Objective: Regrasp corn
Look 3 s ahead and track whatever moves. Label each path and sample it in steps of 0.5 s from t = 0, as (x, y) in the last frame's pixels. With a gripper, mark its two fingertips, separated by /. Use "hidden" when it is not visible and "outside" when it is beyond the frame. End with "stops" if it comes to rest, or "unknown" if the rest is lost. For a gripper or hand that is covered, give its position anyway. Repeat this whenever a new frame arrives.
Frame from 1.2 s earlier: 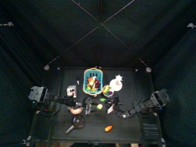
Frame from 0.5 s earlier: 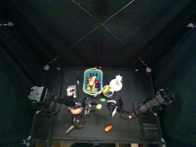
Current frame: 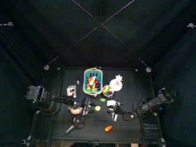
yellow and green toy corn: (97, 109) (96, 110) (96, 114) (97, 114) (97, 114) (97, 114) (97, 112)
robot's left gripper: (98, 106)/(96, 113) (96, 107)/(93, 112) (97, 113)/(93, 118) (98, 112)/(94, 117) (98, 112)/(94, 117) (98, 112)/(94, 117) (98, 110)/(95, 114)
robot's right gripper: (105, 112)/(106, 107) (103, 114)/(104, 106) (101, 118)/(101, 110) (98, 120)/(97, 112) (97, 119)/(96, 111) (97, 119)/(96, 111) (97, 117)/(96, 111)

